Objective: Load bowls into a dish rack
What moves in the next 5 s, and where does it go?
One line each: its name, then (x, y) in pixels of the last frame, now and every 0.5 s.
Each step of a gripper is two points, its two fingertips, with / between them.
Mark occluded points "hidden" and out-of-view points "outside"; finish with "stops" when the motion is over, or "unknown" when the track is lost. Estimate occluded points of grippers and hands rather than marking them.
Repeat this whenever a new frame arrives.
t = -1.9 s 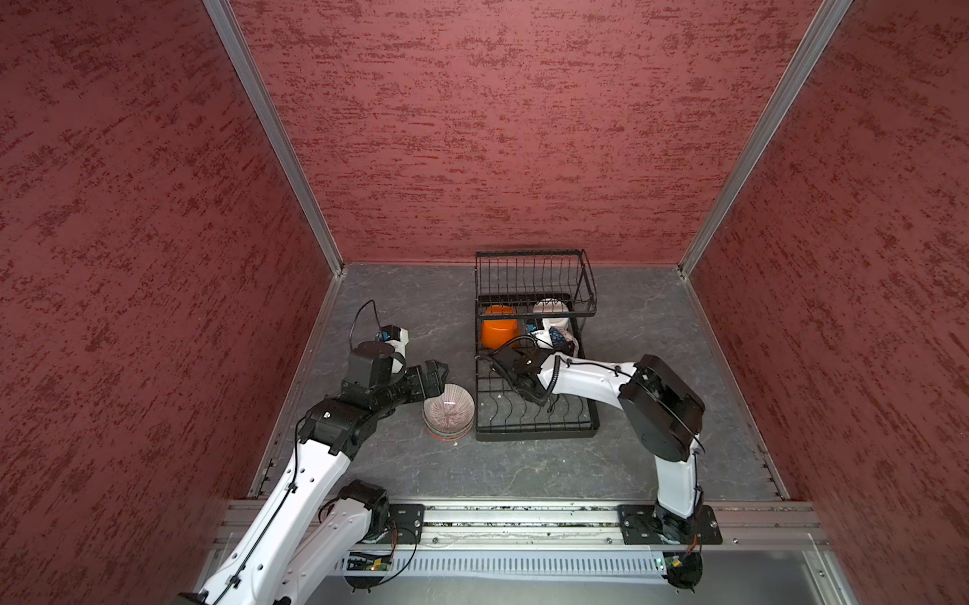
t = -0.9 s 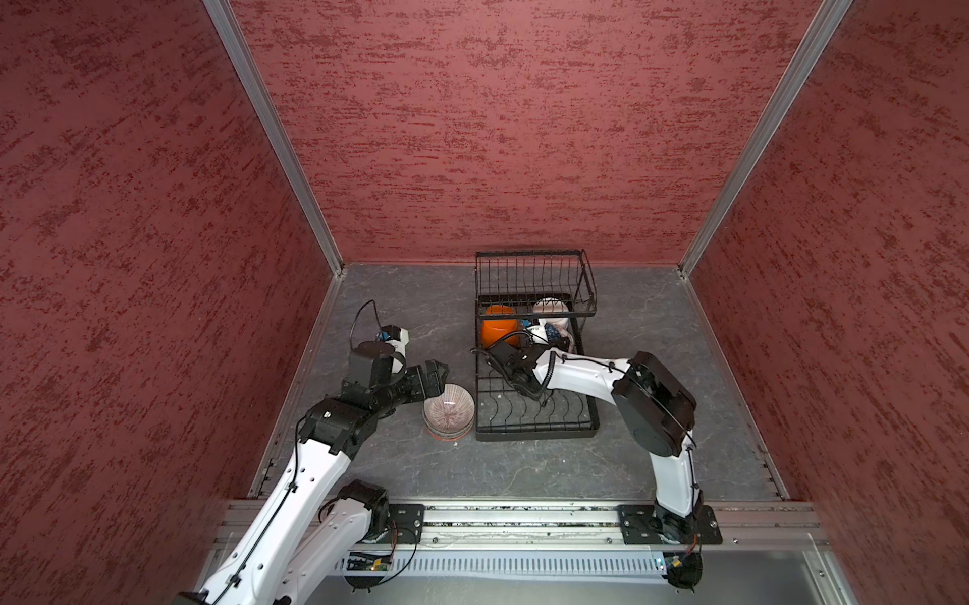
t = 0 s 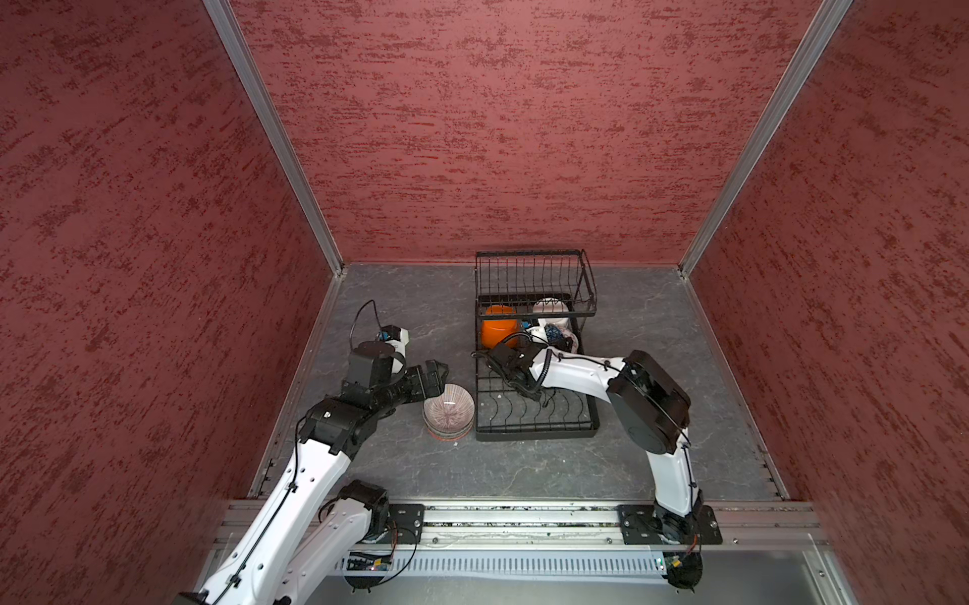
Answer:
robot's left gripper: (411, 375)/(447, 368) (412, 375)/(447, 369) (412, 375)/(447, 369) (411, 375)/(447, 368) (411, 375)/(447, 368) (411, 375)/(447, 368) (410, 381)/(446, 373) (405, 386)/(442, 376) (402, 392)/(440, 381) (406, 397)/(442, 389) (409, 402)/(436, 399)
robot's right gripper: (570, 340)/(571, 340) (568, 340)/(569, 340) (564, 342)/(564, 342) (561, 343)/(562, 343) (555, 349)/(562, 346) (548, 349)/(563, 343) (544, 354)/(562, 346) (532, 364)/(551, 355) (520, 362)/(539, 353) (509, 374)/(527, 363) (510, 377)/(528, 365)

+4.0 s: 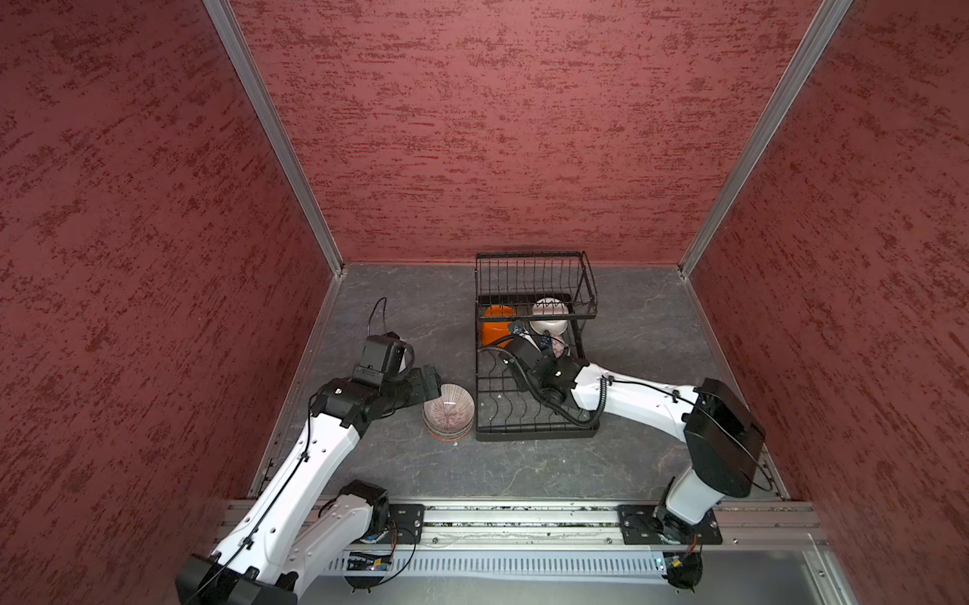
robot's left gripper: (402, 392)/(440, 381) (406, 397)/(442, 389) (409, 402)/(436, 399) (419, 403)/(434, 403) (423, 404)/(434, 403) (425, 404)/(432, 404) (424, 402)/(433, 402) (426, 400)/(430, 400) (431, 397)/(432, 397) (450, 395)/(468, 398) (457, 405)/(476, 411)
robot's right gripper: (520, 362)/(539, 353) (509, 374)/(527, 363) (510, 377)/(528, 365) (513, 379)/(530, 367) (513, 379)/(530, 368) (513, 379)/(530, 368) (513, 379)/(530, 367) (513, 380)/(530, 368) (513, 380)/(530, 368) (517, 380)/(534, 370) (523, 383)/(541, 373)

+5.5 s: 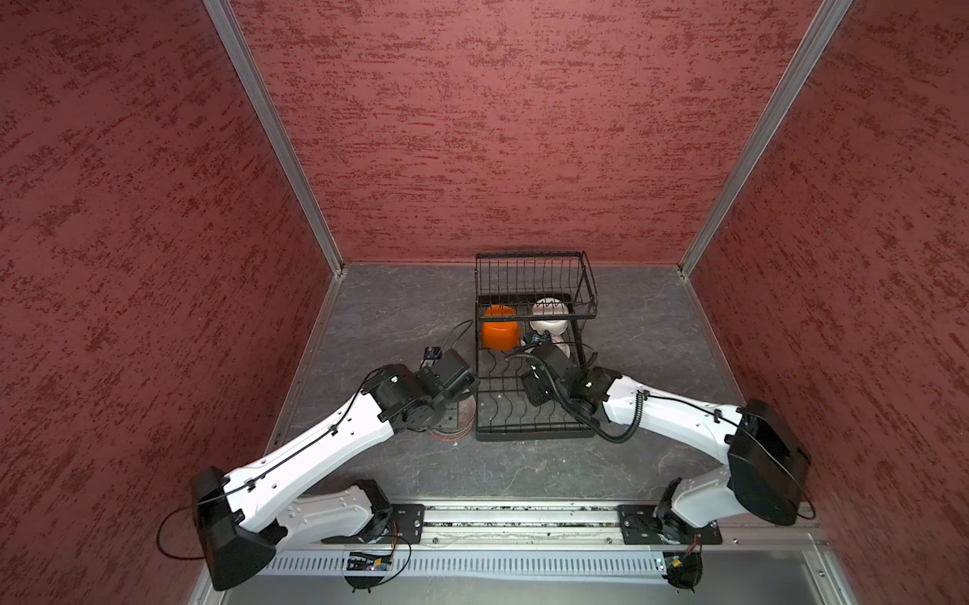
pink striped bowl: (451, 407) (451, 406) (450, 405) (450, 405) (450, 405) (450, 405) (450, 405) (450, 401) (450, 396) (452, 391) (470, 383)
robot's left gripper: (427, 412)/(450, 412) (408, 417)/(434, 411) (404, 415)/(431, 407) (400, 414)/(427, 406) (401, 412)/(429, 404) (401, 410)/(429, 402) (401, 410)/(428, 402) (400, 410)/(428, 402) (401, 408)/(428, 400) (401, 404)/(429, 396) (405, 398)/(431, 391)
robot's right gripper: (522, 381)/(540, 372) (492, 382)/(509, 373) (474, 401)/(490, 391) (464, 403)/(476, 395) (468, 403)/(478, 397) (469, 404)/(476, 400) (468, 397)/(469, 397) (468, 396)/(470, 396) (470, 391)/(471, 391) (474, 379)/(476, 378) (491, 371)/(492, 370)

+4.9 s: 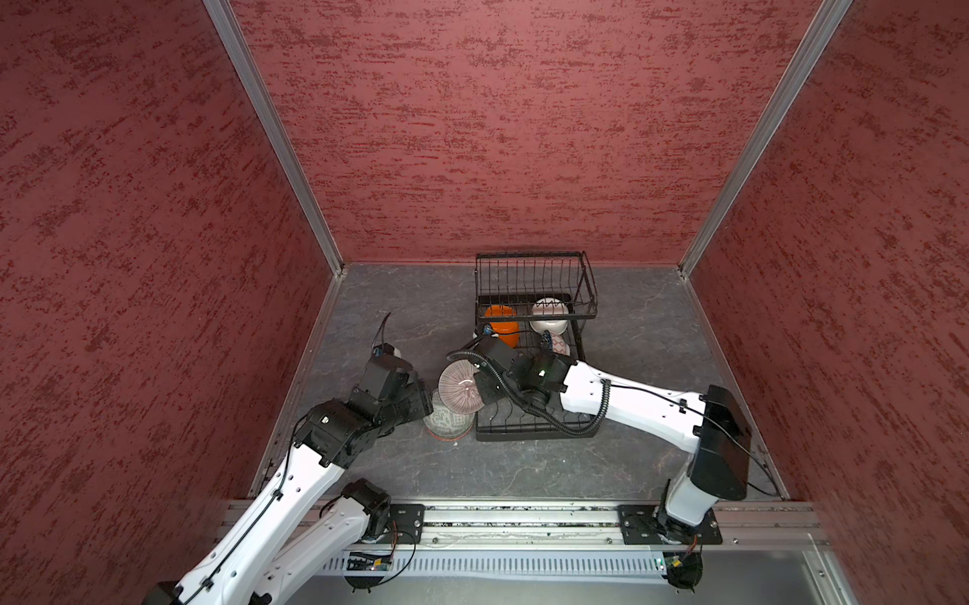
pink striped bowl: (463, 386) (495, 374) (516, 361) (521, 357) (523, 355) (525, 353) (527, 350) (531, 348) stops
robot's right gripper: (486, 374)/(488, 373) (520, 360)/(521, 359) (536, 357)/(538, 356) (541, 351)/(543, 351) (544, 348)/(546, 348) (546, 347)/(548, 346) stops

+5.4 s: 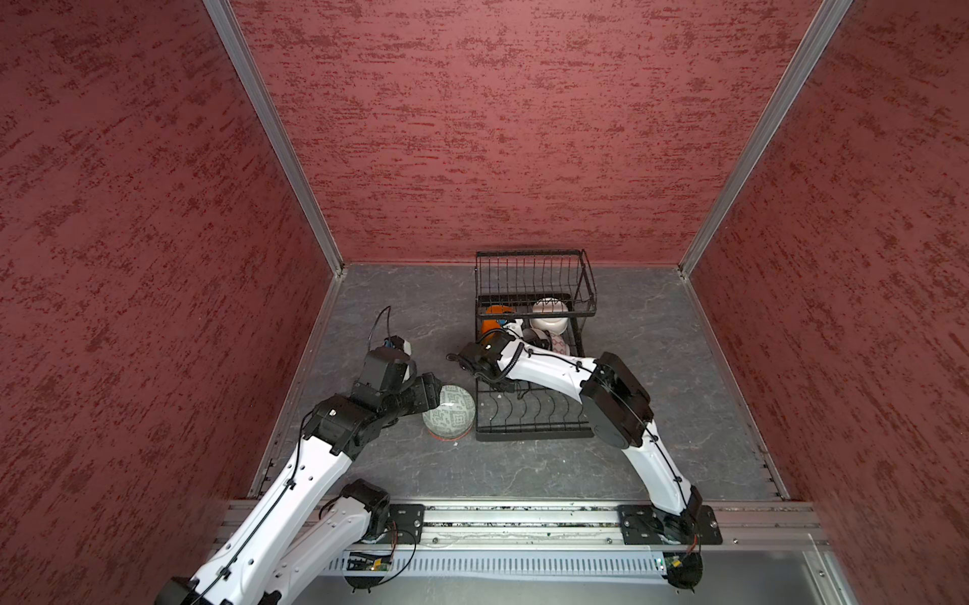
robot's right gripper: (545, 342)/(546, 342) (544, 343)/(545, 342) (543, 342)/(544, 342) (538, 344)/(540, 343) (530, 348)/(536, 346) (524, 351)/(535, 346) (522, 353)/(537, 347) (518, 367)/(534, 358) (516, 368)/(532, 360) (513, 374)/(530, 364) (509, 376)/(527, 366)

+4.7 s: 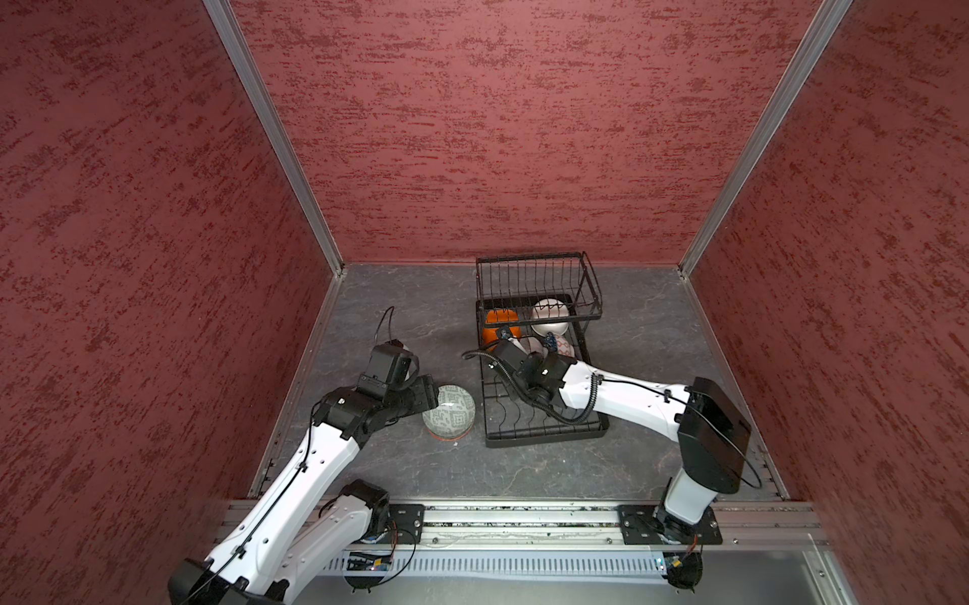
pale green patterned bowl: (448, 410) (448, 410) (448, 410) (448, 410) (448, 410) (448, 410) (448, 410) (452, 408) (453, 406) (459, 403) (467, 399)
robot's left gripper: (409, 397)/(437, 390) (409, 398)/(437, 390) (409, 403)/(437, 395) (412, 412)/(436, 404) (415, 416)/(436, 411) (419, 415)/(433, 412) (424, 412)/(430, 411) (430, 409)/(431, 409) (428, 408)/(429, 407) (429, 396)/(430, 396) (443, 396)/(444, 396)
robot's right gripper: (511, 372)/(529, 363) (509, 385)/(527, 375) (504, 398)/(520, 385) (503, 396)/(519, 382) (504, 391)/(520, 378) (506, 391)/(521, 379) (505, 392)/(521, 379) (505, 392)/(521, 379) (504, 394)/(520, 382) (500, 389)/(515, 378) (495, 377)/(512, 367)

